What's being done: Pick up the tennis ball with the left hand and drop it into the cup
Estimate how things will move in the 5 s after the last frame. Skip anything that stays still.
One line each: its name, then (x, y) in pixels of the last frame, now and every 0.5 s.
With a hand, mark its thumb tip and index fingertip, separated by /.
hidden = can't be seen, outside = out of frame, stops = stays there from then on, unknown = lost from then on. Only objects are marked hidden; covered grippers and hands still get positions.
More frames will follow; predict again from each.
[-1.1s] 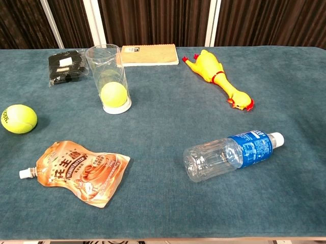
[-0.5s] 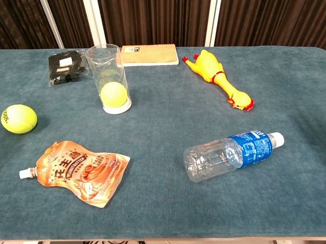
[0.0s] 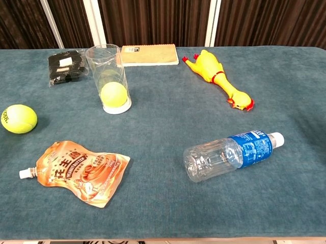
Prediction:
yellow tennis ball: (19, 119) (19, 119) (19, 119) (17, 120) (13, 120) (12, 89) (40, 35) (83, 26) (100, 49) (107, 69) (108, 73)
left robot hand: outside outside (2, 133)/(34, 88) (16, 142)/(43, 107) (18, 139)/(36, 116) (22, 107)/(33, 88) (50, 55)/(61, 35) (92, 47)/(101, 26) (96, 51)/(105, 29) (75, 28)/(81, 6) outside

